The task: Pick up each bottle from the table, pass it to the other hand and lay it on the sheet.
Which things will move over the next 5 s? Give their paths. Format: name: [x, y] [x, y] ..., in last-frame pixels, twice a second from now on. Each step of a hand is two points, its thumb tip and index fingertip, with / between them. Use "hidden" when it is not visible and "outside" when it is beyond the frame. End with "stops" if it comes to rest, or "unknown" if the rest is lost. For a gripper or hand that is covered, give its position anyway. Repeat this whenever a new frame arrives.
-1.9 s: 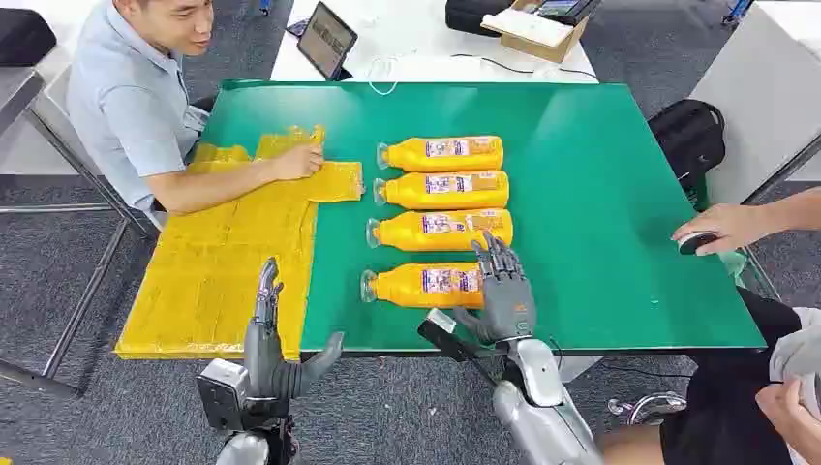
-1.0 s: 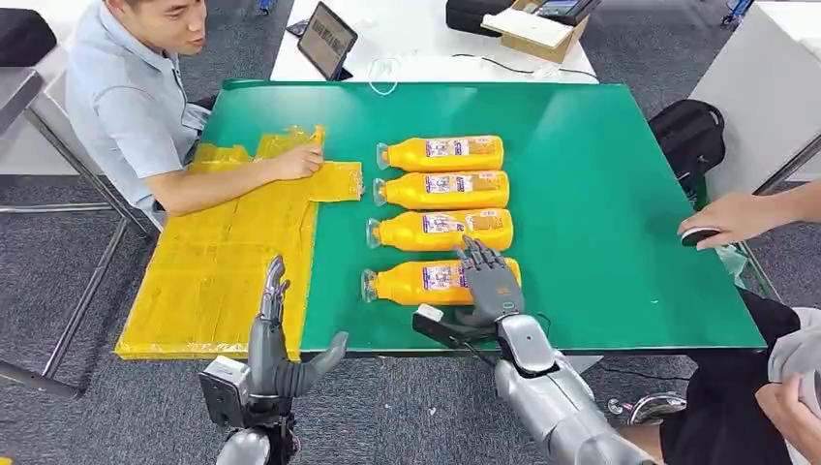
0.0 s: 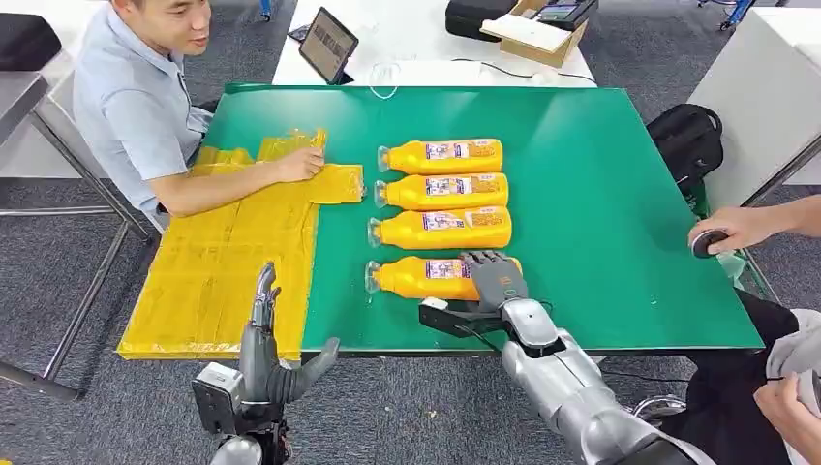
orange juice bottle: [445, 279] [422, 287] [398, 285] [360, 290] [328, 316] [318, 328] [320, 328] [236, 290] [239, 256] [254, 264] [267, 277]
left robot hand: [335, 339]/[271, 263] [330, 341]/[264, 266] [330, 342]/[265, 272] [352, 358]/[298, 288] [353, 354]/[308, 267] [350, 344]/[330, 272] [347, 336]/[329, 282] [274, 293]/[206, 285] [275, 266]/[252, 226] [289, 281]/[281, 226] [305, 300]/[304, 233]
right robot hand: [452, 306]/[463, 254] [435, 320]/[443, 269] [419, 324]/[425, 271] [379, 333]/[391, 268] [355, 363]/[359, 290] [343, 375]/[347, 302] [330, 376]/[357, 287] [352, 376]/[389, 273] [395, 367]/[424, 259] [406, 361]/[431, 255] [409, 356]/[432, 253]
human hand (operator's right) on the right: [709, 249]/[689, 240] [743, 226]/[716, 226] [779, 243]/[748, 242] [793, 323]/[758, 323] [805, 341]/[769, 344] [810, 340]/[774, 345] [806, 292]/[781, 316] [801, 261]/[777, 284] [798, 254]/[776, 277] stops
human hand (operator's left) on the right: [793, 376]/[757, 392] [790, 378]/[756, 391] [802, 378]/[771, 389] outside [818, 381]/[812, 388] [818, 379]/[809, 387] outside [789, 421]/[767, 447] [717, 362]/[686, 365] [732, 338]/[693, 340] [764, 324]/[719, 330]

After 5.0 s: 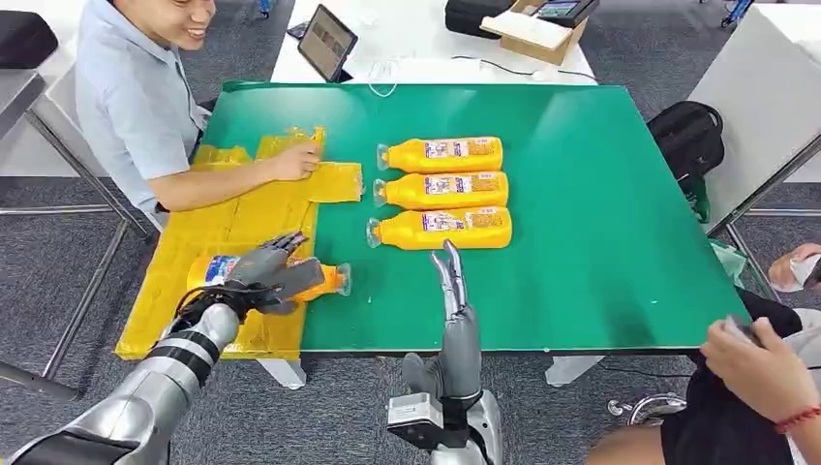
orange juice bottle: [267, 277] [267, 277] [267, 277] [264, 273] [266, 206] [269, 141] stops
orange juice bottle: [443, 230] [445, 231] [464, 284] [461, 283] [459, 281] [458, 279] [458, 279] [461, 269] [460, 263] [445, 253] [442, 237]
left robot hand: [303, 301]/[303, 235] [343, 286]/[318, 208] [299, 258]/[231, 171] [274, 269]/[186, 187] [283, 281]/[196, 197] [307, 286]/[233, 197] [317, 283]/[249, 194] [318, 288]/[254, 200] [318, 289]/[254, 200] [320, 295]/[258, 209] [333, 326]/[288, 246]
right robot hand: [410, 356]/[434, 253] [390, 366]/[413, 259] [391, 346]/[422, 254] [454, 331]/[474, 256] [487, 319]/[508, 249] [487, 312]/[505, 241] [474, 308]/[490, 238] [474, 298]/[488, 245] [478, 292]/[489, 245] [462, 288]/[474, 243] [440, 285]/[474, 238]
human hand on the left: [316, 149]/[319, 158] [391, 220]/[395, 240] [404, 267]/[410, 292] [317, 253]/[323, 282] [289, 188]/[289, 216] [269, 170]/[270, 200] [131, 252]/[132, 284] [151, 135]/[176, 146] [165, 118]/[145, 117] [167, 140]/[149, 135] [170, 136]/[157, 130]
human hand (operator's right) on the right: [794, 257]/[774, 283] [804, 238]/[767, 232] [738, 217]/[717, 202] [711, 203]/[697, 186] [687, 214]/[671, 198] [672, 238]/[650, 225] [669, 241]/[652, 226] [676, 237]/[659, 224] [719, 226]/[693, 224] [771, 223]/[736, 230] [806, 290]/[766, 295]
human hand (operator's left) on the right: [761, 322]/[713, 328] [817, 347]/[807, 358] outside outside outside outside outside outside outside outside outside

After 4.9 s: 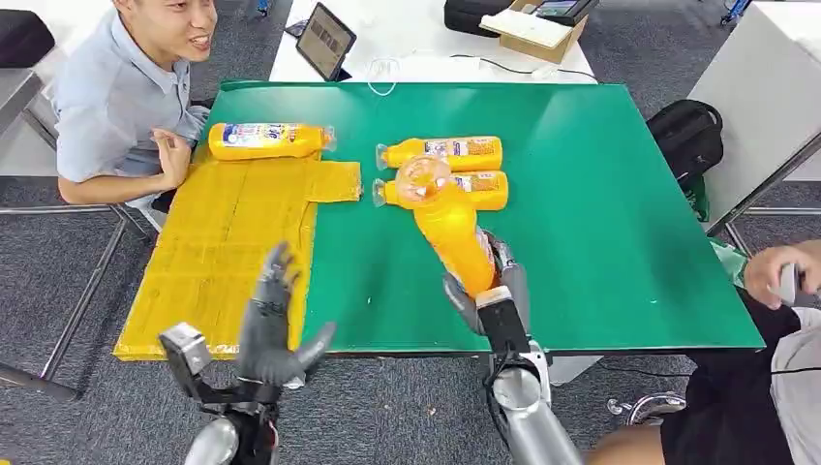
orange juice bottle: [454, 231] [396, 261] [338, 290] [312, 296] [277, 266] [257, 253] [263, 258] [280, 265] [281, 271] [280, 270] [264, 245]
orange juice bottle: [444, 191] [444, 191] [444, 191] [444, 191] [444, 191] [444, 191] [444, 191] [444, 191] [452, 198] [459, 251] [459, 272]
left robot hand: [331, 326]/[283, 244] [341, 326]/[306, 253] [351, 325]/[329, 261] [352, 317]/[332, 264] [309, 287]/[268, 243] [280, 276]/[246, 229] [280, 285]/[276, 229] [303, 294]/[299, 225] [335, 270]/[299, 194] [251, 258]/[159, 205] [226, 256]/[115, 212]
right robot hand: [448, 279]/[485, 234] [409, 308]/[428, 254] [371, 338]/[372, 273] [341, 353]/[352, 271] [332, 366]/[359, 266] [341, 372]/[363, 267] [355, 371]/[366, 263] [357, 370]/[366, 263] [351, 383]/[361, 272] [409, 339]/[434, 257] [460, 314]/[485, 246]
human hand on the left: [169, 136]/[154, 130] [174, 135]/[169, 129] [178, 134]/[184, 128] [180, 134]/[190, 127] [181, 133]/[191, 126] [180, 132]/[190, 126] [176, 132]/[186, 126] [249, 87]/[254, 84] [407, 189]/[403, 215] [407, 233]/[404, 260] [341, 230]/[346, 255]
human hand (operator's right) on the right: [806, 285]/[765, 289] [808, 311]/[772, 321] [810, 337]/[780, 352] [812, 333]/[790, 349] [813, 318]/[791, 327] [810, 306]/[786, 315] [806, 290]/[781, 310] [808, 299]/[782, 315] [811, 257]/[767, 250] [749, 232]/[722, 219] [702, 219]/[681, 205]
human hand (operator's left) on the right: outside outside outside outside [774, 423]/[740, 441] [763, 396]/[726, 413] [747, 352]/[703, 366] [789, 346]/[768, 374] outside outside outside

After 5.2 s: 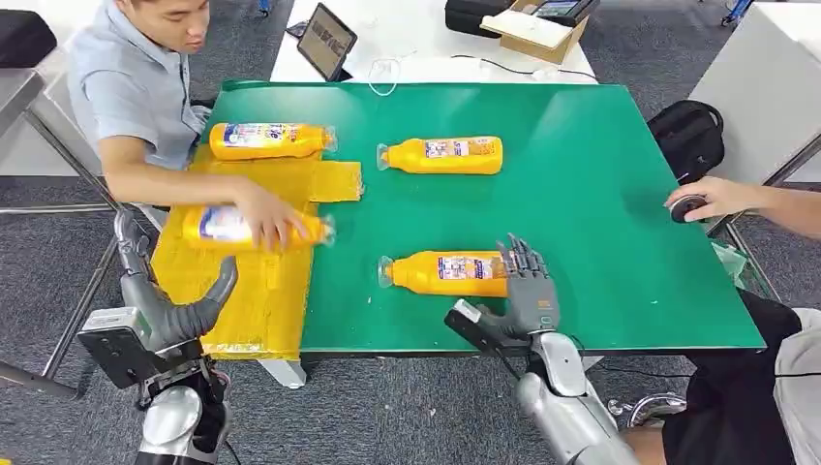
orange juice bottle: [254, 229] [262, 171] stops
orange juice bottle: [458, 272] [458, 270] [454, 266] [456, 258] [464, 250] [466, 251] [462, 254] [459, 256] [456, 258] [445, 257] [409, 253]
left robot hand: [231, 258]/[123, 213] [249, 253]/[151, 202] [269, 243]/[183, 192] [279, 243]/[200, 192] [281, 249]/[203, 198] [279, 256]/[203, 204] [279, 259]/[204, 206] [281, 259]/[206, 204] [282, 258]/[207, 202] [289, 257]/[216, 199] [294, 265]/[223, 206]
right robot hand: [478, 310]/[499, 243] [494, 302]/[514, 238] [480, 296]/[488, 240] [470, 287]/[478, 238] [472, 284]/[477, 234] [478, 291]/[477, 230] [480, 293]/[480, 231] [481, 290]/[484, 235] [482, 286]/[487, 238] [474, 284]/[478, 239] [439, 293]/[450, 244]
human hand on the left: [298, 216]/[307, 239] [290, 132]/[312, 130] [289, 198]/[302, 204] [292, 224]/[301, 233] [294, 224]/[304, 232] [294, 224]/[303, 232] [319, 224]/[325, 236] [360, 226]/[362, 242] [402, 227]/[399, 248] [264, 117]/[272, 124] [125, 97]/[156, 106]
human hand (operator's right) on the right: [686, 217]/[666, 204] [667, 247]/[643, 234] [666, 261]/[644, 249] [663, 263]/[645, 249] [666, 258]/[648, 242] [669, 247]/[652, 229] [668, 243]/[651, 227] [664, 247]/[646, 234] [661, 251]/[641, 241] [679, 250]/[656, 244] [734, 252]/[704, 263]

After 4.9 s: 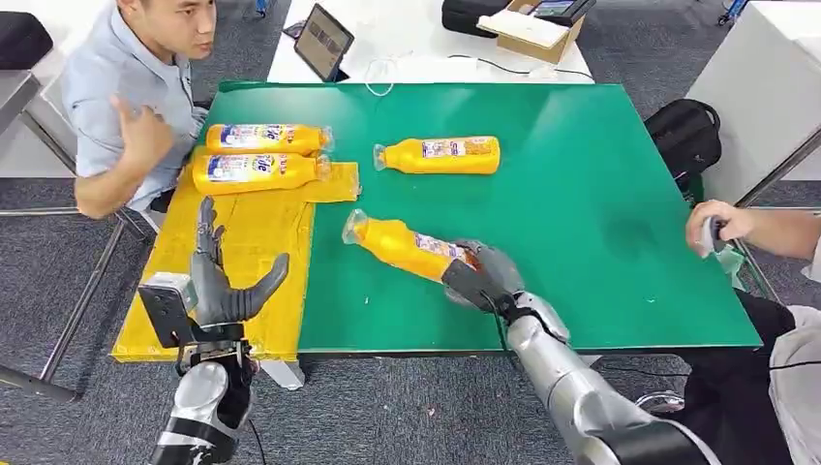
orange juice bottle: [418, 252] [373, 258] [330, 277] [304, 295] [294, 292] [254, 261] [253, 235] [243, 249] [263, 263] [271, 266] [271, 266]
orange juice bottle: [443, 154] [443, 154] [443, 154] [443, 154] [443, 154] [443, 154] [443, 154] [443, 154] [443, 154] [443, 154] [456, 188]
left robot hand: [285, 256]/[209, 198] [331, 304]/[277, 237] [348, 318]/[305, 241] [346, 313]/[315, 241] [338, 308]/[316, 260] [301, 270]/[244, 250] [277, 260]/[238, 209] [263, 275]/[252, 219] [277, 295]/[280, 224] [305, 281]/[291, 206] [273, 243]/[213, 177]
right robot hand: [448, 290]/[458, 243] [406, 305]/[417, 248] [368, 329]/[375, 265] [342, 350]/[347, 275] [333, 354]/[346, 267] [333, 344]/[361, 257] [362, 342]/[371, 246] [360, 343]/[365, 248] [363, 339]/[363, 248] [366, 337]/[366, 244] [332, 371]/[353, 262]
human hand on the left: [115, 99]/[149, 108] [163, 91]/[184, 99] [187, 93]/[203, 98] [191, 98]/[208, 101] [191, 97]/[208, 100] [191, 96]/[208, 99] [191, 96]/[208, 99] [191, 96]/[208, 99] [191, 96]/[208, 99] [263, 84]/[272, 87] [397, 173]/[386, 197]
human hand (operator's right) on the right: [722, 235]/[694, 247] [779, 319]/[744, 328] [809, 358]/[777, 374] [815, 355]/[788, 381] [811, 334]/[780, 358] [790, 299]/[765, 320] [793, 293]/[769, 316] [788, 290]/[765, 312] [785, 293]/[763, 316] [798, 275]/[770, 295] [759, 230]/[734, 219]
human hand (operator's left) on the right: outside outside outside outside outside outside [733, 423]/[708, 446] [726, 402]/[692, 422] [776, 385]/[727, 391] [811, 409]/[781, 423] outside

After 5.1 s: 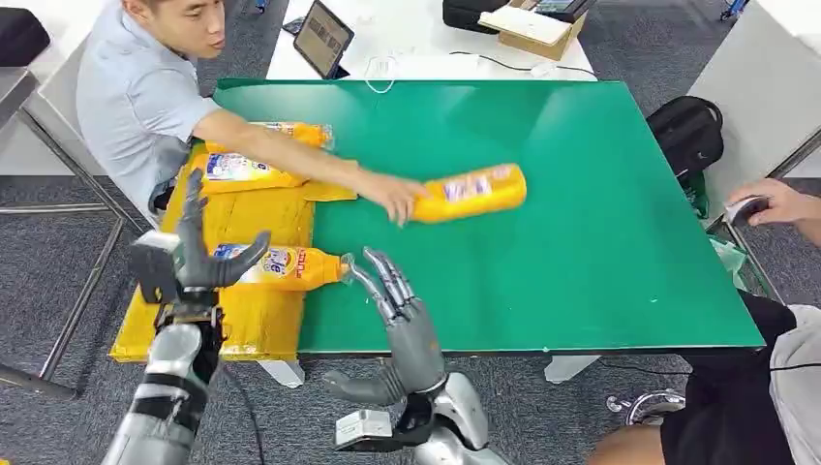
orange juice bottle: [271, 266] [271, 266] [271, 266] [251, 237] [235, 213] stops
orange juice bottle: [459, 195] [458, 271] [463, 279] [465, 274] [467, 270] [467, 270] [467, 266] [440, 256] [395, 245] [312, 286] [281, 300]
left robot hand: [267, 235]/[198, 171] [233, 274]/[145, 218] [248, 263]/[162, 203] [262, 272]/[184, 209] [274, 280]/[204, 214] [280, 286]/[213, 216] [288, 286]/[225, 215] [312, 308]/[259, 230] [347, 348]/[307, 258] [350, 340]/[307, 248] [340, 332]/[302, 247]
right robot hand: [326, 378]/[350, 266] [437, 321]/[464, 250] [455, 306]/[470, 231] [463, 304]/[479, 235] [471, 302]/[487, 239] [477, 298]/[493, 237] [478, 293]/[491, 241] [449, 292]/[467, 242] [403, 295]/[432, 239] [356, 341]/[355, 273] [331, 361]/[324, 284]
human hand on the left: [423, 191]/[409, 218] [394, 261]/[419, 270] [404, 253]/[405, 272] [324, 218]/[333, 241] [250, 191]/[263, 214] [195, 193]/[203, 206] [174, 194]/[180, 203] outside outside outside outside
human hand (operator's right) on the right: [752, 221]/[727, 204] [709, 239]/[684, 226] [679, 241]/[655, 227] [681, 234]/[660, 218] [681, 231]/[662, 214] [673, 244]/[656, 229] [690, 249]/[669, 239] [735, 271]/[711, 267] [788, 307]/[763, 309] [814, 346]/[793, 353] [804, 364]/[782, 359]

